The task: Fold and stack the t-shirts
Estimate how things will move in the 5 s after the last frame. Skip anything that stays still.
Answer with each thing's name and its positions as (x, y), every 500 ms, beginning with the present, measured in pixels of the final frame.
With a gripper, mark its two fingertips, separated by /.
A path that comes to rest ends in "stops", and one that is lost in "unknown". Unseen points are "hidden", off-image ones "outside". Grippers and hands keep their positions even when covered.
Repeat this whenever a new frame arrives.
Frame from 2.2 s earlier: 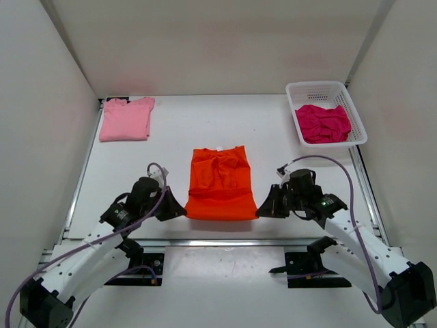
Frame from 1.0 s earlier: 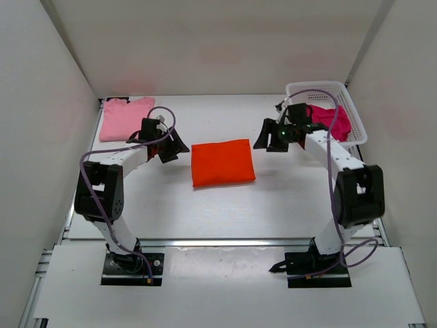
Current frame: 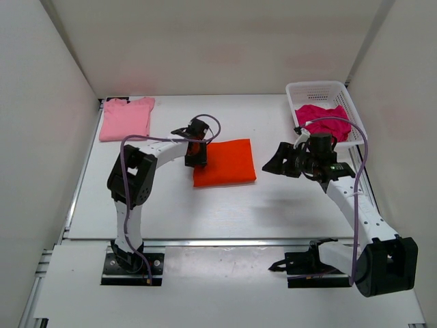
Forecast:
orange t-shirt: (223, 163) (205, 153) (187, 141) (162, 125) (142, 117) (135, 114) (128, 112) (124, 115) stops
robot's left gripper: (193, 166)/(202, 166) (189, 157)/(189, 157) (167, 126)/(168, 126) (140, 108)/(142, 108) (119, 101)/(120, 101) (108, 100)/(110, 100) (100, 101)/(102, 101) (92, 105)/(108, 104) (102, 108)/(122, 105) (126, 123)/(143, 119) (135, 119)/(154, 115)
robot's right gripper: (264, 168)/(273, 170) (265, 166)/(274, 168) (262, 152)/(270, 152) (257, 153)/(265, 153) (253, 152)/(261, 153) (245, 151)/(252, 152) (239, 149)/(246, 150) (233, 146)/(241, 147) (236, 153)/(244, 154) (249, 163)/(257, 164) (262, 160)/(270, 161)

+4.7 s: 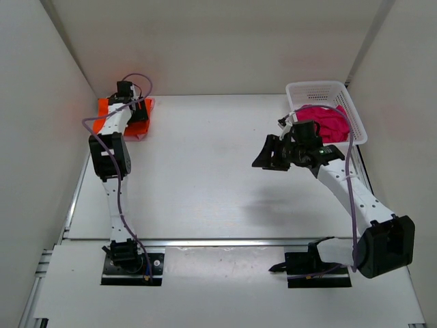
magenta t-shirt: (323, 124) (323, 124) (323, 124) (323, 124) (323, 124) (321, 123) (302, 115) (262, 152) (253, 164) stops
robot's left gripper: (128, 123)/(145, 120) (139, 118)/(159, 112) (147, 150)/(167, 147) (151, 153)/(166, 152) (149, 152)/(165, 150) (152, 152)/(167, 149) (156, 153)/(171, 151) (144, 149)/(160, 146) (171, 160)/(186, 159) (193, 161)/(210, 160) (201, 155)/(216, 154)
robot's right gripper: (253, 165)/(261, 166) (273, 154)/(284, 156) (299, 122)/(316, 125) (312, 107)/(327, 112) (308, 121)/(322, 125) (321, 111)/(321, 111) (318, 50)/(318, 50) (240, 105)/(240, 105) (232, 139)/(246, 135) (269, 168)/(284, 170) (299, 155)/(312, 162)

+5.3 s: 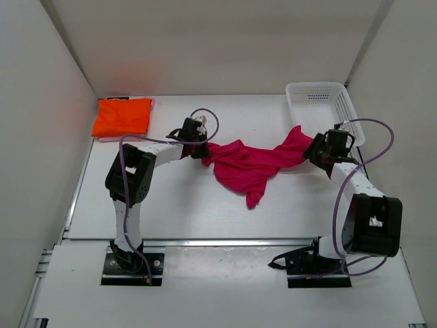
magenta t-shirt: (254, 164) (252, 161) (248, 153) (229, 151) (209, 146) (207, 159) (204, 167) (201, 167) stops
robot's left gripper: (209, 155)/(209, 155) (207, 155)/(207, 155) (199, 157)/(199, 157) (169, 122)/(169, 122) (132, 104)/(132, 104) (134, 124)/(134, 124) (149, 97)/(149, 97) (166, 135)/(177, 131) (157, 180)/(170, 176) (156, 194)/(170, 192) (160, 201)/(171, 199)
robot's right gripper: (305, 153)/(313, 158) (305, 130)/(305, 130) (284, 103)/(284, 103) (280, 121)/(280, 121) (294, 130)/(294, 130) (294, 142)/(294, 142) (258, 133)/(258, 133) (259, 125)/(271, 124) (265, 173)/(276, 172) (260, 177)/(270, 174) (259, 178)/(270, 175)

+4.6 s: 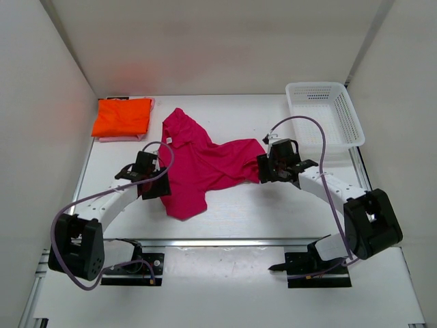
magenta t-shirt: (201, 164) (201, 164) (201, 164) (202, 163) (202, 163) (201, 163) (201, 163) (202, 163) (214, 143) (255, 153) (265, 168)
robot's left gripper: (156, 196)/(171, 193) (163, 201)/(170, 200) (170, 202)/(170, 202) (170, 202)/(170, 202) (170, 202)/(170, 202) (170, 202)/(170, 202) (170, 202)/(170, 202) (170, 201)/(170, 201) (149, 119)/(149, 119) (139, 103)/(139, 103) (207, 146)/(215, 144)
robot's right gripper: (260, 177)/(270, 174) (258, 178)/(269, 175) (261, 178)/(271, 175) (269, 175)/(279, 173) (266, 176)/(275, 173) (262, 169)/(272, 166) (263, 169)/(271, 166) (267, 170)/(267, 170) (291, 132)/(291, 132) (307, 125)/(307, 125) (289, 167)/(289, 167)

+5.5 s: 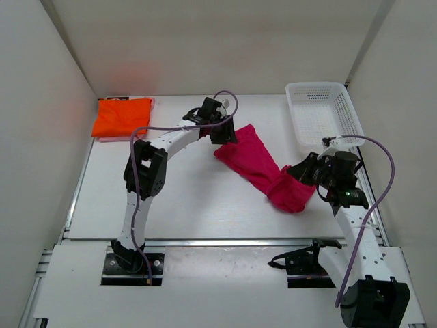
magenta t-shirt: (264, 171) (264, 171) (247, 164) (200, 149) (220, 177) (219, 157) (217, 136) (218, 162) stops
robot's left gripper: (227, 142)/(237, 141) (235, 148)/(235, 148) (186, 90)/(186, 90) (120, 91)/(120, 91) (143, 92)/(143, 92) (121, 44)/(121, 44) (173, 169)/(173, 169) (165, 198)/(165, 198) (156, 194)/(156, 194) stops
robot's right gripper: (288, 169)/(288, 169) (287, 169)/(287, 169) (301, 154)/(301, 154) (315, 143)/(315, 143) (293, 132)/(293, 132) (287, 65)/(287, 65) (281, 169)/(281, 169) (289, 198)/(289, 198) (297, 202)/(297, 202) (298, 210)/(298, 210) (293, 213)/(302, 217)

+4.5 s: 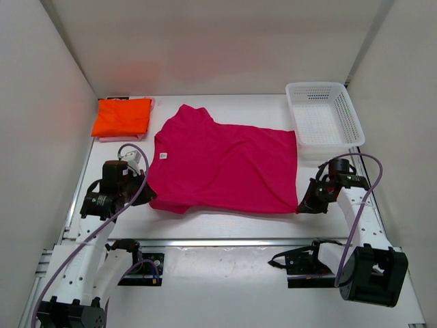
magenta t-shirt: (219, 164) (220, 165) (220, 166) (221, 166) (221, 166) (215, 154) (181, 157) (198, 174) (198, 98) (217, 126) (218, 156)
robot's left gripper: (155, 194)/(155, 194) (155, 195)/(155, 195) (156, 196)/(156, 196) (156, 196)/(156, 196) (156, 196)/(156, 196) (141, 128)/(141, 128) (84, 82)/(84, 82) (131, 85)/(131, 85) (110, 40)/(110, 40) (161, 169)/(161, 169) (161, 185)/(161, 185)
robot's right gripper: (298, 210)/(298, 210) (293, 213)/(302, 217) (293, 214)/(304, 218) (291, 215)/(299, 217) (292, 220)/(292, 220) (294, 168)/(294, 168) (319, 136)/(319, 136) (286, 125)/(286, 125) (296, 76)/(296, 76) (278, 169)/(278, 169) (282, 199)/(282, 199)

